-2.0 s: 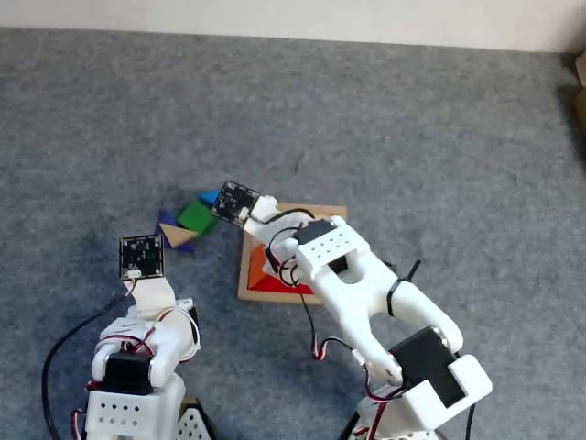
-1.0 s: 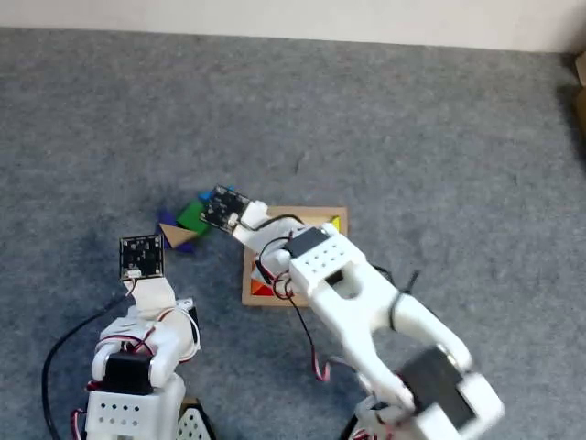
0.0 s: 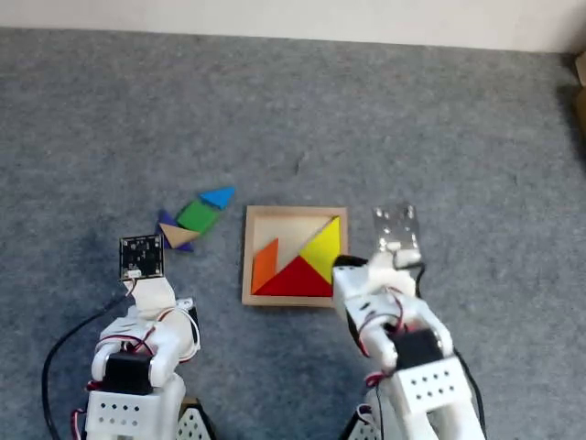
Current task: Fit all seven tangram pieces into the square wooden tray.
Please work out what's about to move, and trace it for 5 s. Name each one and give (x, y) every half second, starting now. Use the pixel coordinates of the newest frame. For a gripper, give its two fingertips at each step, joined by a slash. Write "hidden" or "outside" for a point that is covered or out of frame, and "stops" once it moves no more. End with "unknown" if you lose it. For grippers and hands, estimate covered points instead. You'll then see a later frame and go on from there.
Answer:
left gripper: (152, 310)/(159, 310) (154, 309)/(162, 309) (157, 308)/(164, 309) (153, 291)/(161, 292) (148, 269)/(156, 271) (149, 254)/(156, 258) (157, 234)/(164, 238) (169, 214)/(176, 219) (183, 200)/(190, 205) (195, 194)/(207, 205) (205, 191)/(225, 208)
right gripper: (343, 260)/(335, 262) (358, 283)/(349, 284) (372, 305)/(363, 306) (375, 310)/(365, 310) stops

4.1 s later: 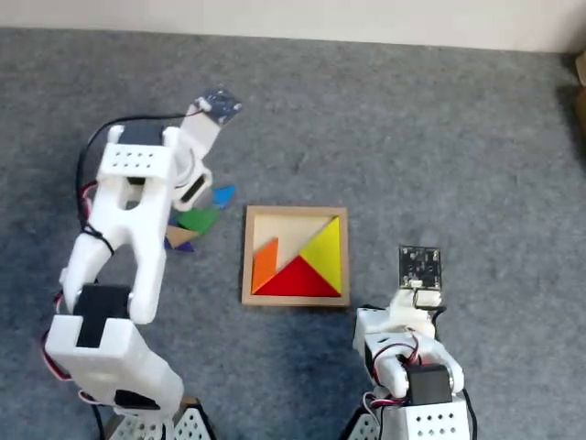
small light blue triangle: (218, 196) (218, 196) (218, 196) (218, 196) (218, 196) (218, 196) (218, 196) (220, 195) (229, 196) (256, 197) (283, 207)
left gripper: (186, 197)/(193, 202) (197, 194)/(211, 205) (208, 190)/(228, 209) (208, 191)/(228, 217) (206, 192)/(223, 220) (207, 193)/(221, 219) (210, 193)/(222, 217) (213, 190)/(225, 212) (222, 190)/(232, 212) (250, 190)/(262, 211) (277, 200)/(293, 220)

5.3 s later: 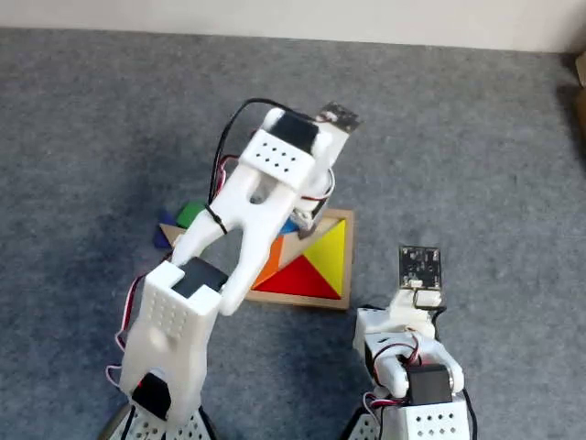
small light blue triangle: (289, 224) (286, 237) (294, 243) (294, 243) (293, 244) (286, 253) stops
green square: (195, 218) (195, 218) (195, 218) (195, 218) (195, 218) (195, 218) hidden (195, 218) (195, 218) (196, 224) (200, 240)
left gripper: (283, 218)/(302, 237) (276, 233)/(299, 248) (276, 233)/(319, 253) (274, 218)/(316, 229) (277, 230)/(304, 239) (270, 244)/(277, 248) (246, 220)/(255, 224) (190, 211)/(216, 219) (173, 209)/(219, 223) (181, 208)/(222, 221) (198, 198)/(228, 209)

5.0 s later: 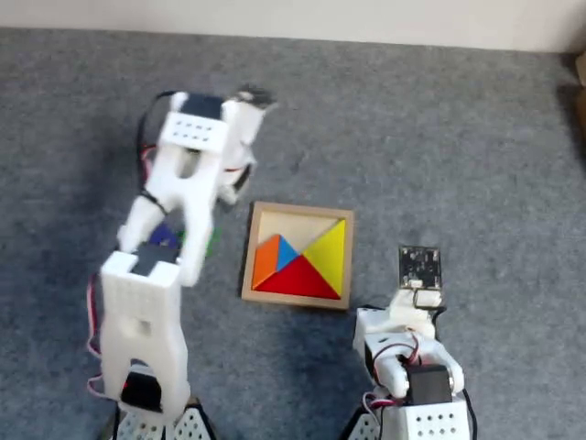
green square: (200, 240) (201, 239) (203, 238) (201, 239) (198, 242) (220, 237) (264, 232) (287, 232) (293, 232) (297, 236) (298, 236)
left gripper: (198, 198)/(228, 209) (194, 205)/(229, 222) (190, 212)/(231, 235) (184, 226)/(221, 245) (186, 235)/(213, 254) (208, 229)/(236, 250) (253, 225)/(277, 247) (268, 217)/(292, 236) (262, 204)/(288, 220) (284, 221)/(299, 230) (299, 225)/(309, 232)

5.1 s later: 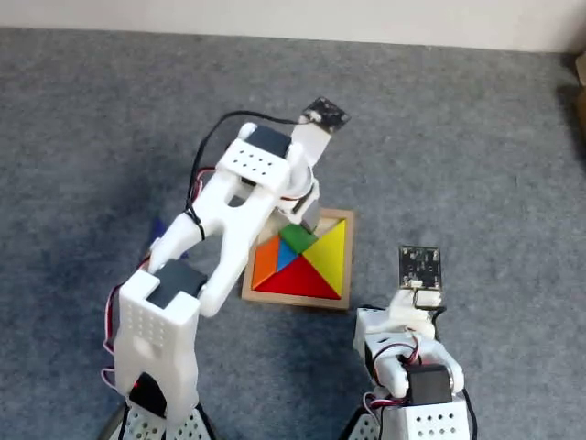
small tan triangle: (152, 266) (152, 266) hidden hidden (152, 266) (152, 266) (152, 266) (149, 260) (149, 254) (161, 252) (169, 256)
left gripper: (301, 225)/(311, 232) (298, 234)/(307, 240) (296, 231)/(305, 236) (289, 230)/(298, 235) (279, 236)/(287, 241) (171, 197)/(198, 203) (84, 222)/(139, 232) (104, 243)/(141, 255) (123, 259)/(144, 272) (142, 252)/(162, 266) (154, 247)/(184, 263)

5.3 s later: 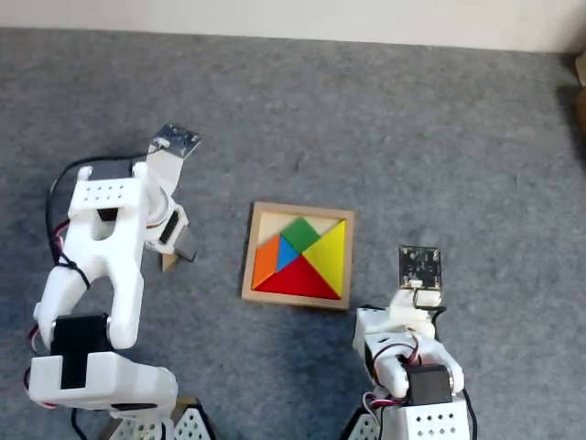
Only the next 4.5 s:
left gripper: (154, 244)/(192, 260) (158, 243)/(189, 258) (162, 242)/(187, 255) (163, 243)/(189, 256) (158, 244)/(198, 263) (157, 248)/(191, 263) (159, 252)/(187, 265) (161, 256)/(186, 269) (163, 259)/(187, 271) (162, 255)/(199, 270)

